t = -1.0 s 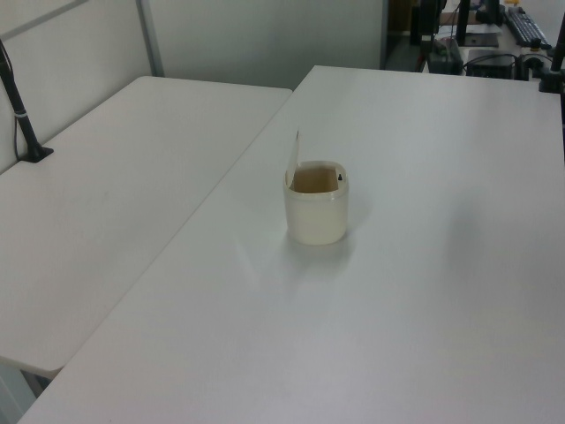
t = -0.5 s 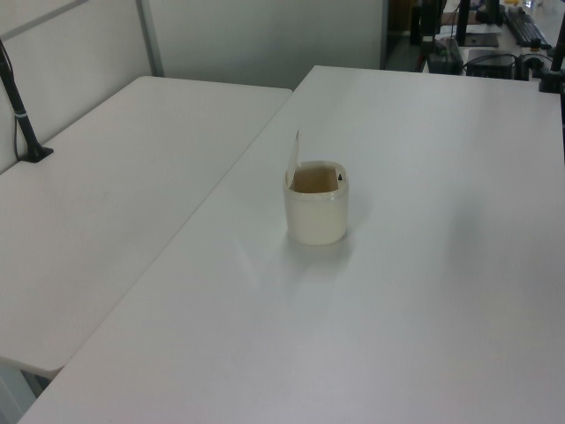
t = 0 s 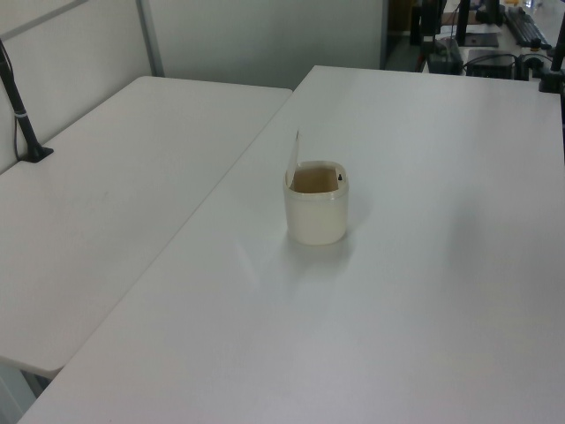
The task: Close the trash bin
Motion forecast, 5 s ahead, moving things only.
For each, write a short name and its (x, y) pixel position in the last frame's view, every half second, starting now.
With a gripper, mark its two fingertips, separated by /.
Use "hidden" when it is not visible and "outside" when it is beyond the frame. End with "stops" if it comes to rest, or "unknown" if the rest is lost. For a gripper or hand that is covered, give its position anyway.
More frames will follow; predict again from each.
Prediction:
cream trash bin lid: (293, 160) (293, 160) (293, 160) (293, 160) (293, 160) (293, 160) (293, 160) (295, 160) (307, 167) (314, 174) (316, 176)
gripper: (435, 35)/(428, 53) (435, 36)/(428, 53) (432, 48)/(430, 54) (430, 53)/(430, 53) (387, 80)/(387, 81) (323, 94)/(323, 94) (281, 117)/(281, 118) (293, 132)/(293, 132) (315, 152)/(315, 152) (323, 177)/(323, 177) (324, 178)/(324, 178)

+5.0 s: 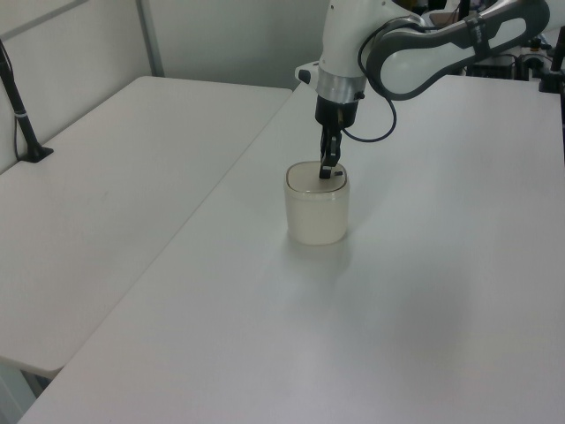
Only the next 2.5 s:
gripper: (324, 177)/(324, 178) (324, 180)/(324, 180) (337, 141)/(337, 142) (400, 84)/(400, 84) (426, 66)/(425, 68) (430, 56)/(423, 72)

